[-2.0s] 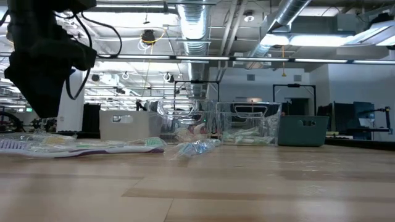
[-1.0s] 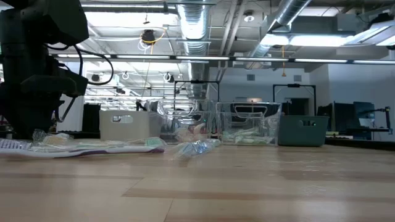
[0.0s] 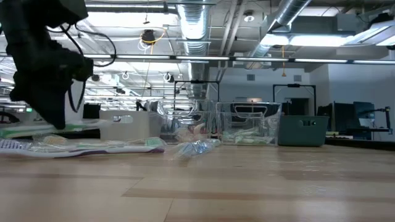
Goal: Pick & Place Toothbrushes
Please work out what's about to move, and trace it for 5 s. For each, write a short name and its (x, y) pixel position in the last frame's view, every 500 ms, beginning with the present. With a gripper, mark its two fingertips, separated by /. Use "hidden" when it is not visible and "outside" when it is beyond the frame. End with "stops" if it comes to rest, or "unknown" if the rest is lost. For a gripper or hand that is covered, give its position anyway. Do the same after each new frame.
wrapped green toothbrush: (52, 128) (88, 91) hidden hidden hidden hidden hidden hidden hidden hidden hidden
robot's left gripper: (60, 128)/(61, 128) (99, 94)/(99, 94) (147, 13)/(147, 12) outside outside outside outside outside stops

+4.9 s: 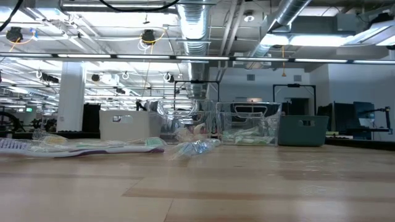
wrapped green toothbrush: hidden hidden hidden hidden hidden hidden hidden hidden (243, 111) (249, 117) (246, 133)
robot's right gripper: outside outside outside outside outside outside (239, 74)/(239, 74) (236, 106)/(236, 106) (251, 109)/(251, 109) (257, 111)/(258, 111) (247, 107)/(256, 107)

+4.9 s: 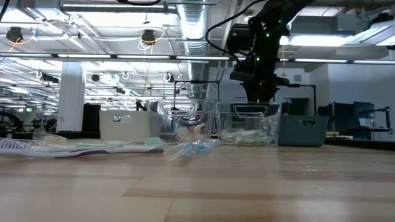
wrapped green toothbrush: (104, 145) (104, 145) (104, 145) (104, 145) (104, 145) (103, 145) (103, 145) (108, 124) (118, 88) (135, 46) (136, 13)
robot's left gripper: outside outside outside (172, 14)/outside (132, 100)/(133, 91) (110, 137)/(110, 137) (103, 152)/(103, 155) (104, 150)/(104, 150) (125, 94)/(125, 93) (147, 49)/(147, 46) outside
robot's right gripper: (251, 110)/(259, 110) (217, 64)/(225, 67) (214, 32)/(220, 40) outside outside outside outside outside stops

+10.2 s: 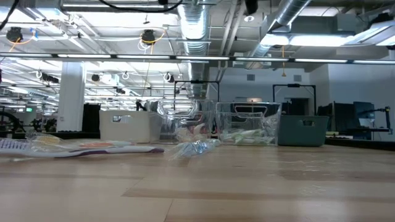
wrapped green toothbrush: hidden hidden (231, 67) (245, 102) (245, 103) (243, 110) (242, 129) (242, 126) (244, 131) stops
robot's right gripper: outside (224, 24)/(226, 26) (234, 80)/(236, 81) (252, 110)/(253, 110) (248, 111)/(250, 112) (247, 115)/(248, 116) (253, 139)/(255, 138) (243, 123)/(246, 123) (241, 115)/(250, 116) (215, 69)/(225, 74) (207, 8)/(214, 20)

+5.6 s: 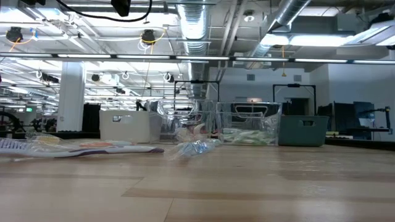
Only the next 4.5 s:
robot's left gripper: outside (177, 41)/(179, 27) (207, 54)/(212, 37) (204, 107)/(213, 107) (192, 128)/(201, 128) (193, 127)/(201, 127) (195, 128)/(203, 128) (199, 121)/(206, 119) (197, 125)/(201, 122) (201, 127)/(209, 122)

